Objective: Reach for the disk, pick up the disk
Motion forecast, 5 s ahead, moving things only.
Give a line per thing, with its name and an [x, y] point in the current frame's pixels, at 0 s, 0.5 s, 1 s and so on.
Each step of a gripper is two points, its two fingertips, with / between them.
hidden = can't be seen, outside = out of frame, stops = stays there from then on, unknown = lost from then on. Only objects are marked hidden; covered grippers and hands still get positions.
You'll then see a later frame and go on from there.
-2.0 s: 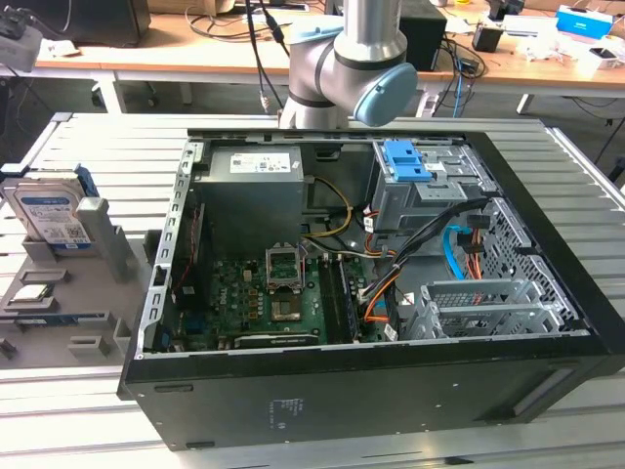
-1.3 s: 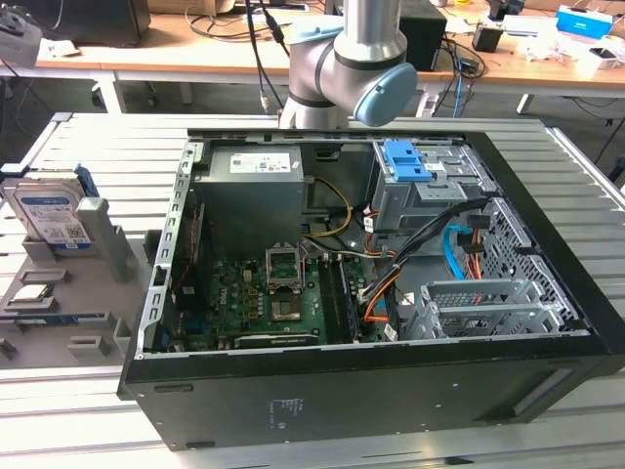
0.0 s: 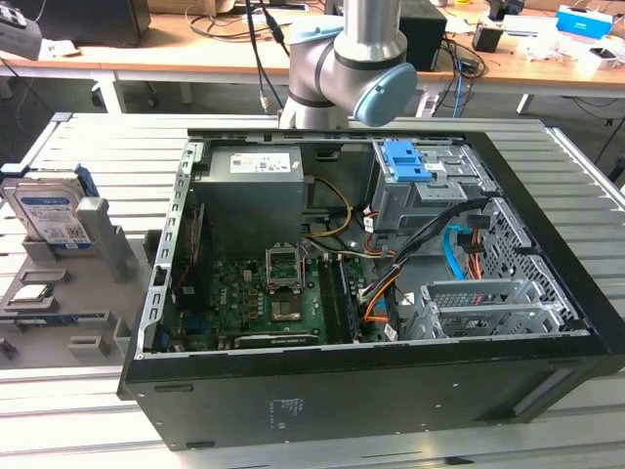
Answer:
gripper: outside outside outside outside outside outside outside outside outside outside [3, 170]/outside

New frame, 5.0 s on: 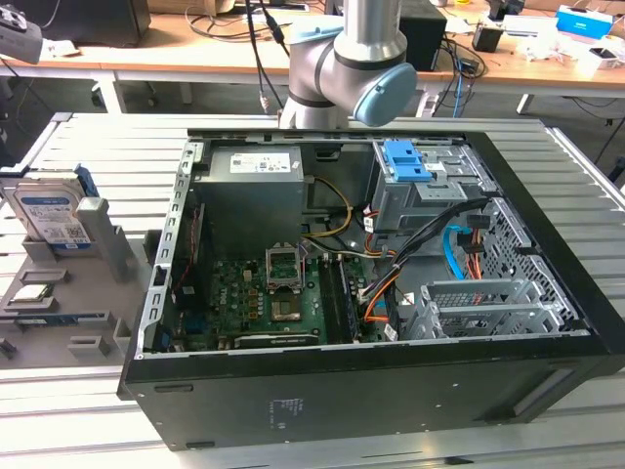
gripper: [3, 170]/outside [12, 158]/outside [17, 152]/outside [20, 155]/outside [24, 162]/outside [26, 165]/[2, 192] [29, 171]/[6, 198] [34, 165]/[12, 191] [36, 162]/[16, 188] [32, 167]/[13, 193] [34, 174]/[17, 200]

